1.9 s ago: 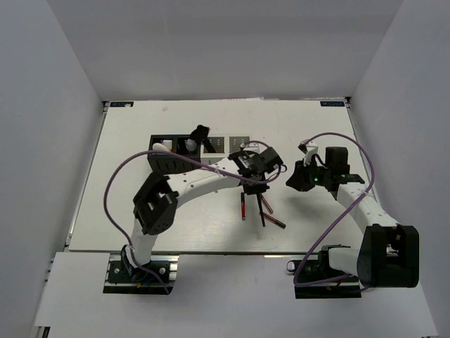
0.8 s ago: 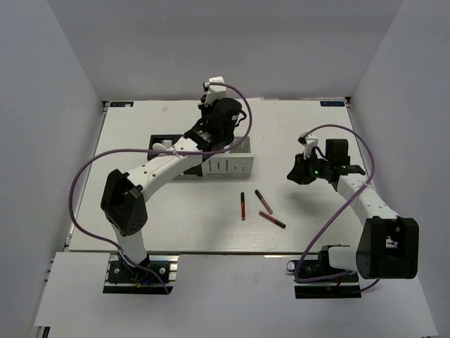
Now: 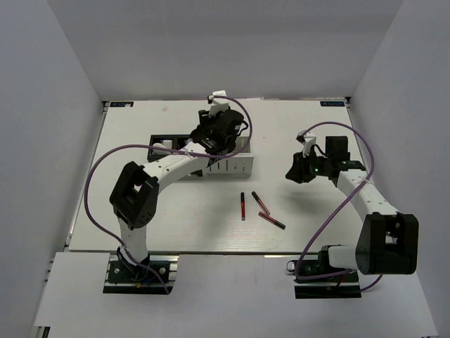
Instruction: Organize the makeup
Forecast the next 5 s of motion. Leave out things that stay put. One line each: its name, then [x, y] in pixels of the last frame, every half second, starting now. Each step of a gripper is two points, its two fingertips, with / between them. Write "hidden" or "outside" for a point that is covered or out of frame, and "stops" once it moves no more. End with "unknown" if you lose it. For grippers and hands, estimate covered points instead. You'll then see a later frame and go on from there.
red lip gloss tube: [261, 203] [261, 203] [261, 203] [261, 203] [263, 205] [258, 182] [240, 144] [234, 140] [240, 150] hidden hidden
robot's left gripper: [204, 122]/[218, 120] [202, 129]/[214, 127] [193, 191]/[211, 188] [194, 194]/[212, 190] [195, 196]/[213, 192] [198, 195]/[216, 191] [202, 197]/[220, 193] [205, 199]/[223, 195] [223, 193]/[241, 192] [238, 194]/[250, 194] [241, 198]/[246, 198]
robot's right gripper: [286, 176]/[290, 173] [266, 195]/[268, 189] [260, 197]/[266, 190] [256, 202]/[262, 195] [258, 199]/[259, 197] [255, 186]/[256, 184] [234, 136]/[235, 134] [229, 131]/[230, 129] [233, 133]/[237, 128] [273, 139]/[275, 137] [283, 150]/[286, 149]

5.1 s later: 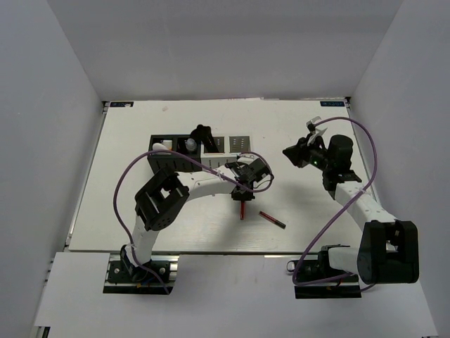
orange-red lip gloss tube: [243, 206] [253, 189] [244, 147] [241, 142] hidden hidden [236, 151] stops
red lip gloss tube: [272, 220] [272, 220] [272, 220] [272, 220] [272, 220] [272, 220] [272, 220] [272, 220] [274, 214] [274, 209] [249, 159]
robot's left gripper: [241, 198]/[244, 198] [252, 186]/[255, 186] [248, 128]/[251, 128] [244, 119]/[246, 120] [242, 125]/[247, 128] [237, 123]/[251, 128] [218, 144]/[235, 146] [195, 192]/[212, 189] [187, 198]/[203, 193] [184, 202]/[201, 196] [181, 205]/[198, 198]
robot's right gripper: [284, 150]/[286, 149] [284, 158]/[290, 155] [284, 167]/[284, 167] [283, 175]/[285, 174] [281, 178]/[285, 173] [277, 195]/[280, 186] [272, 219]/[274, 208] [267, 219]/[270, 207] [265, 212]/[267, 204] [264, 209]/[264, 208] [237, 153]/[237, 152]

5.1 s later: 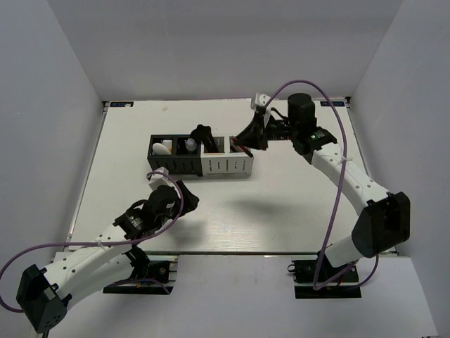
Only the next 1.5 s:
red lip gloss tube: [243, 146] [232, 135] [238, 143] [239, 147]
robot's right gripper: [234, 141]/[234, 139] [227, 126]/[227, 125] [233, 130]/[235, 124] [241, 125]/[249, 113]

